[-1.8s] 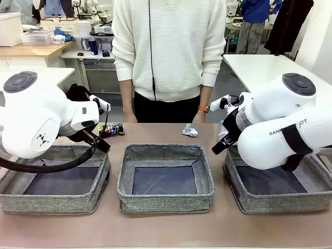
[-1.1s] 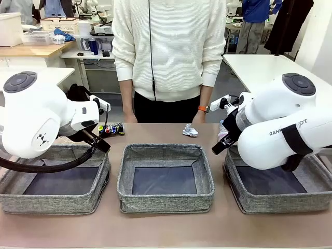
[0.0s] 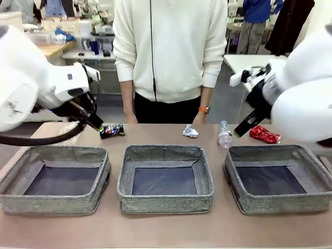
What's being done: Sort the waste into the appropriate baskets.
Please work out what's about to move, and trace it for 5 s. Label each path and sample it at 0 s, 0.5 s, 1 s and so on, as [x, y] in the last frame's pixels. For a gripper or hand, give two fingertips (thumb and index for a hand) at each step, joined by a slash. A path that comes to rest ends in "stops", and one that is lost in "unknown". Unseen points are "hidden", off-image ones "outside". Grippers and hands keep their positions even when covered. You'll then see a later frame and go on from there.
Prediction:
hand on the left: [137, 127]/[132, 134] [137, 127]/[132, 134] [138, 127]/[133, 134] [137, 126]/[132, 133] [139, 123]/[133, 129] [139, 117]/[132, 123] [131, 101]/[121, 112] [128, 96]/[116, 108] [128, 97]/[115, 110] stops
robot's left gripper: [97, 127]/[76, 116] [92, 112]/[65, 98] [70, 104]/[56, 105] outside outside outside outside outside [15, 105]/[4, 125] [56, 112]/[41, 110] [68, 112]/[58, 105]
robot's right gripper: [255, 118]/[237, 132] [290, 95]/[268, 113] [291, 124]/[276, 122] outside outside stops

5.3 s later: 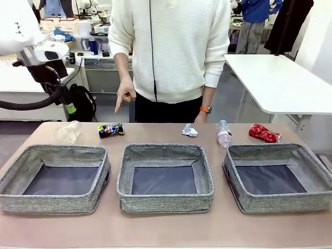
crushed black Pepsi can: [112, 130] [112, 130] [112, 130] [112, 130] [112, 130] [112, 130] [110, 129] [107, 127] [104, 125] [77, 105] [57, 98]
hand on the left: [129, 100]/[115, 113] [129, 101]/[116, 113] [131, 101]/[118, 114] [132, 101]/[121, 115] [132, 101]/[121, 115] [132, 101]/[121, 114] [132, 101]/[121, 114] [131, 100]/[120, 113] [130, 100]/[120, 112] [128, 113]/[128, 120] [123, 125]/[118, 131]
hand on the right: [194, 129]/[198, 136] [193, 129]/[197, 136] [193, 129]/[197, 136] [193, 129]/[197, 136] [193, 129]/[197, 136] [193, 128]/[197, 136] [192, 128]/[196, 135] [191, 127]/[195, 134] [190, 127]/[195, 134] [185, 125]/[189, 132] [181, 123]/[185, 131]
robot's left gripper: [73, 111]/[63, 103] [88, 113]/[83, 103] [103, 119]/[99, 110] [109, 127]/[105, 118] [113, 132]/[110, 124] [112, 134]/[110, 127] [110, 135]/[108, 130] [109, 134]/[109, 131] [105, 131]/[103, 129] [74, 97]/[67, 98] [69, 100]/[59, 102]

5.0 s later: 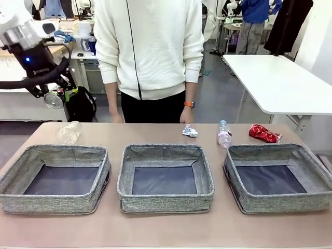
crushed black Pepsi can: [57, 98] [74, 87] [112, 68] [156, 53] [167, 44] [171, 44] [171, 44] [171, 44] [172, 48] [181, 68] [190, 88]
hand on the left: [123, 125]/[118, 131] [124, 125]/[119, 132] [126, 126]/[121, 133] [142, 125]/[136, 132] [145, 125]/[139, 132] [139, 125]/[133, 132] [137, 125]/[132, 132] [141, 120]/[135, 128] [154, 109]/[150, 120] [157, 111]/[151, 125] [160, 114]/[152, 129]
hand on the right: [181, 123]/[185, 131] [181, 125]/[185, 133] [184, 127]/[187, 134] [196, 128]/[199, 135] [200, 129]/[203, 136] [193, 129]/[197, 136] stops
robot's left gripper: [69, 100]/[59, 102] [71, 96]/[61, 99] [119, 73]/[109, 76] [167, 60]/[157, 64] [173, 50]/[163, 54] [177, 51]/[166, 56] [177, 51]/[166, 56] [177, 51]/[166, 56] [177, 51]/[166, 56] [177, 51]/[166, 56] [188, 71]/[177, 75]

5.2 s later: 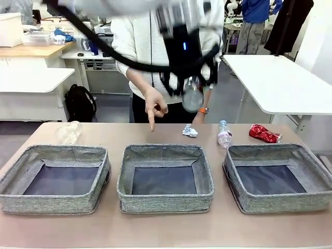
crushed black Pepsi can: [193, 96] [183, 117] [172, 138] [170, 160] [171, 178] stops
hand on the left: [161, 115]/[153, 131] [159, 115]/[152, 132] [158, 116]/[151, 132] [157, 115]/[151, 132] [156, 114]/[151, 126] [138, 119]/[134, 125] [124, 125]/[119, 131] [122, 125]/[118, 131] [124, 125]/[119, 132] [127, 125]/[123, 132] [131, 125]/[126, 132]
hand on the right: [191, 129]/[195, 136] [191, 129]/[195, 136] [191, 129]/[195, 136] [191, 129]/[195, 136] [190, 129]/[194, 136] [185, 128]/[188, 136] [179, 127]/[183, 134] [178, 126]/[182, 134] [180, 127]/[184, 134] [182, 128]/[186, 135] [185, 128]/[189, 135]
robot's left gripper: [200, 101]/[188, 104] [175, 143]/[165, 145] [174, 142]/[162, 145] [180, 141]/[159, 145] [185, 139]/[157, 144] [213, 104]/[186, 115] [149, 52]/[145, 88] [82, 73]/[83, 110] outside/[11, 82] [12, 42]/[21, 85] [12, 43]/[21, 85]

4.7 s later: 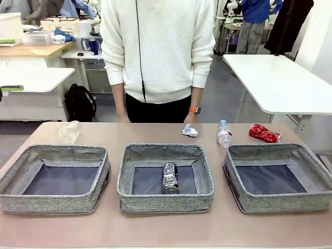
hand on the right: [184, 128]/[187, 135] [186, 127]/[189, 134] [193, 107]/[195, 115] [197, 104]/[203, 113] [200, 100]/[211, 111] [202, 98]/[218, 109] [203, 98]/[218, 110] [203, 98]/[218, 110] [203, 99]/[218, 112] stops
robot's right gripper: outside outside outside outside outside [252, 104]/[227, 100] [253, 104]/[229, 100] [243, 118]/[220, 114] [234, 128]/[214, 124] [232, 137]/[213, 133] [228, 138]/[217, 136]

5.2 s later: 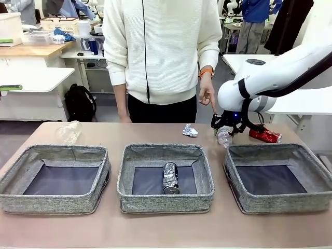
clear plastic bottle with pink label: [225, 135] [226, 135] [232, 130] [262, 116] [281, 133] [247, 113] [188, 76] [173, 60] [158, 43] [153, 36] [153, 36]
hand on the left: [132, 125]/[127, 132] [132, 125]/[127, 132] [131, 125]/[126, 132] [129, 125]/[125, 132] [125, 125]/[121, 132] [122, 125]/[118, 132] [125, 125]/[121, 132] [130, 126]/[126, 132] [135, 126]/[131, 133] [138, 126]/[134, 133] [139, 126]/[134, 133]
hand on the right: [201, 101]/[216, 114] [201, 101]/[216, 114] [200, 102]/[212, 112] [194, 109]/[192, 112] [186, 125]/[190, 132] [184, 125]/[188, 132] [187, 126]/[190, 134] [191, 129]/[195, 136] [196, 131]/[199, 138] stops
robot's right gripper: [222, 137]/[222, 137] [227, 137]/[219, 135] [229, 136]/[221, 134] [264, 112]/[253, 108] [278, 139]/[264, 138] [252, 120]/[237, 119] [173, 70]/[153, 67] [162, 53]/[142, 48] [163, 46]/[143, 40] stops

